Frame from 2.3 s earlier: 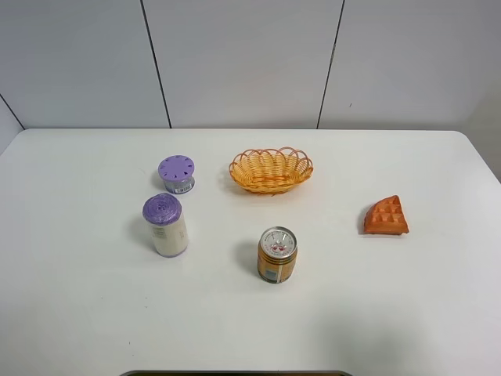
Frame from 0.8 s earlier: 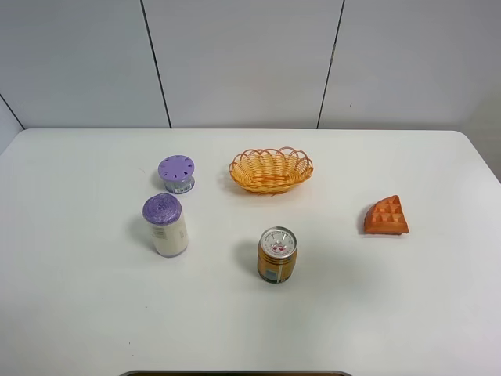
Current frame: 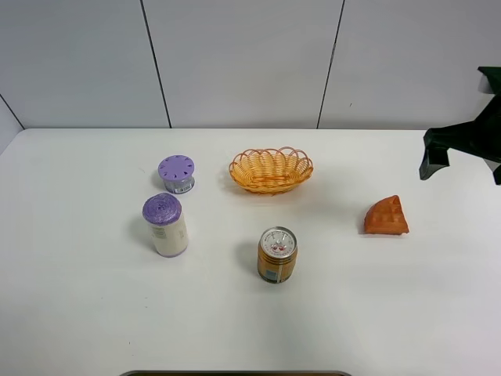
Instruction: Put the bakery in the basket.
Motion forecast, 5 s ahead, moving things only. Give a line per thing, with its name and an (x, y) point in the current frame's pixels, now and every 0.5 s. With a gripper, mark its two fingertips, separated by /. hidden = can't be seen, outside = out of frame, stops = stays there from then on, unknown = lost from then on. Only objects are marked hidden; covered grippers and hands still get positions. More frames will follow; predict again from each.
orange waffle wedge: (387, 217) (387, 217) (387, 217) (387, 217) (387, 217) (387, 217) (387, 217) (387, 217) (393, 192) (353, 137) (297, 134)
black gripper: (423, 179)/(498, 185) (392, 197)/(455, 203) (372, 207)/(428, 213) (362, 212)/(414, 217) (359, 223)/(408, 228) (364, 225)/(406, 225) (364, 225)/(406, 225) (364, 225)/(406, 225) (369, 199)/(413, 201) (329, 145)/(374, 144) (276, 141)/(315, 137)

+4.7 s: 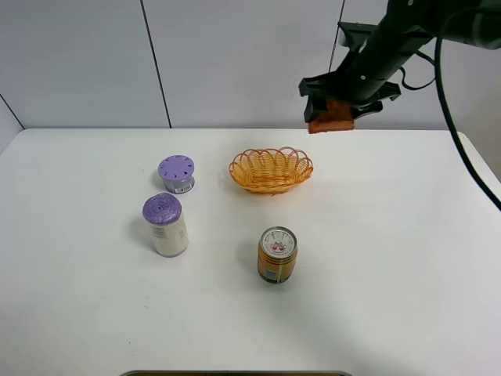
orange waffle wedge: (331, 114) (280, 145) (273, 165) stops
black gripper: (307, 122)/(352, 120) (260, 151)/(297, 146) (254, 169)/(290, 164) (254, 169)/(290, 164) (254, 171)/(291, 166) (252, 174)/(293, 171) (265, 162)/(310, 157) (280, 147)/(329, 141) (331, 87)/(392, 74) (393, 7)/(464, 3) (456, 72)/(499, 67)

